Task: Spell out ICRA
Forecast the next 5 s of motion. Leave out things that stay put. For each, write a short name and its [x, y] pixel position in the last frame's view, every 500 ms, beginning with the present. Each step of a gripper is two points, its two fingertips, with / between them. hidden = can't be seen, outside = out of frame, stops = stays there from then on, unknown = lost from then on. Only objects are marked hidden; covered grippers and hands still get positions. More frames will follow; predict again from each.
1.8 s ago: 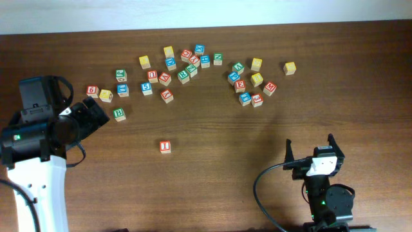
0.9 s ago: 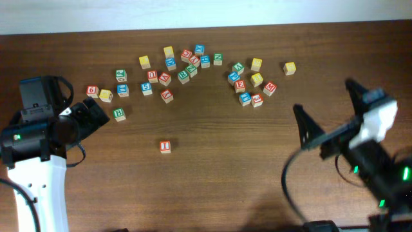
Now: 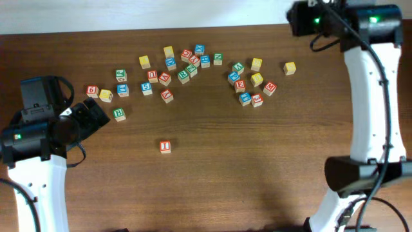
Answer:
green letter block: [183, 77] [183, 77] [183, 77] [183, 77] [183, 77] [183, 77] [183, 77] [183, 77] [183, 77] [182, 77] [176, 81]
green letter block: [191, 70] [191, 70] [191, 70] [191, 70] [191, 70] [191, 70] [191, 70] hidden hidden hidden [182, 77]
robot's right gripper: [289, 16]/[297, 15] [271, 52]/[302, 51] [266, 66]/[295, 66] [267, 88]/[271, 89] [225, 62]/[225, 62] [180, 30]/[186, 28] [182, 57]/[182, 57] [188, 63]/[188, 63] [184, 64]/[184, 64] [196, 62]/[196, 62] [189, 71]/[190, 70]

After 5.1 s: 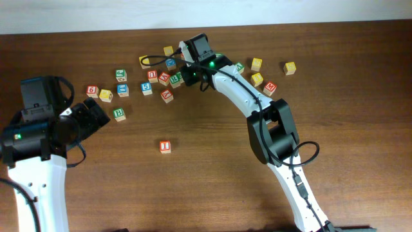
robot's left gripper: [69, 138]/[100, 114] [69, 138]/[100, 114] [69, 138]/[100, 114] [69, 138]/[100, 114] [69, 138]/[100, 114] [69, 138]/[100, 114] [69, 138]/[100, 115] [69, 138]/[100, 114] [69, 138]/[100, 114] [62, 132]/[93, 108] [62, 132]/[93, 108]
robot's right gripper: [187, 71]/[189, 71] outside [158, 18]/[183, 5] [150, 48]/[172, 33] [172, 38]/[197, 23] [319, 29]/[354, 37] [328, 62]/[360, 72] stops

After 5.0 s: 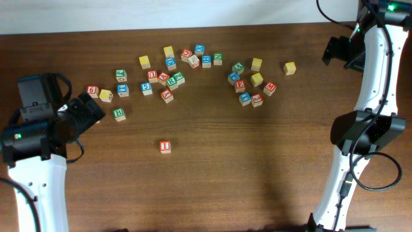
robot's left gripper: [62, 132]/[93, 108] [62, 132]/[93, 108] [65, 129]/[93, 108] [80, 118]/[80, 118] [99, 108]/[99, 108] [115, 106]/[115, 106] [128, 31]/[129, 31] [152, 19]/[155, 18] [158, 37]/[174, 37] [161, 50]/[175, 49] [161, 51]/[172, 49]

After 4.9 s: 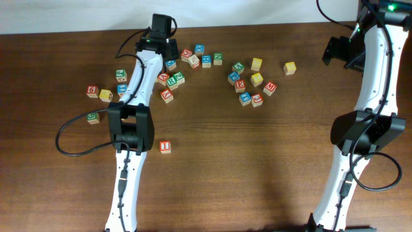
yellow letter C block: hidden hidden [166, 47] [161, 53] [153, 62] [157, 52] [177, 96] [193, 128] [201, 140] [199, 138] [197, 138]
robot's left gripper: [163, 51]/[170, 50] [163, 47]/[170, 45] [164, 46]/[169, 45] [155, 33]/[161, 32] [150, 58]/[155, 57] [152, 42]/[158, 41] [176, 81]/[182, 81] [201, 130]/[206, 131] [200, 135]/[204, 136] [196, 130]/[201, 130] [191, 132]/[203, 133]

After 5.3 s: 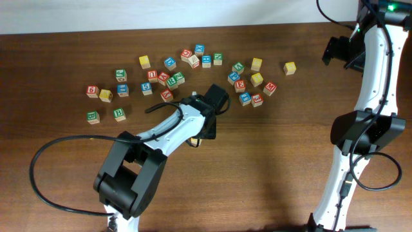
yellow letter C block: [196, 140] [196, 139] [196, 142] [195, 144] [195, 144] [195, 144] [195, 144] [195, 148] stops
robot's left gripper: [189, 131]/[206, 132] [199, 123]/[201, 124] [195, 131]/[197, 131] [191, 129]/[197, 130] [187, 122]/[193, 123] [186, 122]/[188, 122] [188, 131]/[188, 131] [187, 142]/[187, 142] [184, 137]/[184, 137] [202, 137]/[202, 137] [213, 149]/[213, 149]

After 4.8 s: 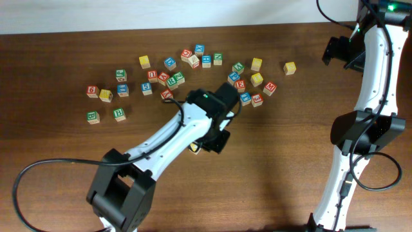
robot's left gripper: [211, 147]/[211, 147] [210, 156]/[210, 156] [212, 154]/[212, 154] [211, 153]/[211, 153] [210, 153]/[210, 153] [209, 154]/[209, 154] [206, 154]/[206, 154] [208, 149]/[208, 149] [204, 146]/[204, 146] [203, 144]/[203, 144] [200, 143]/[200, 143]

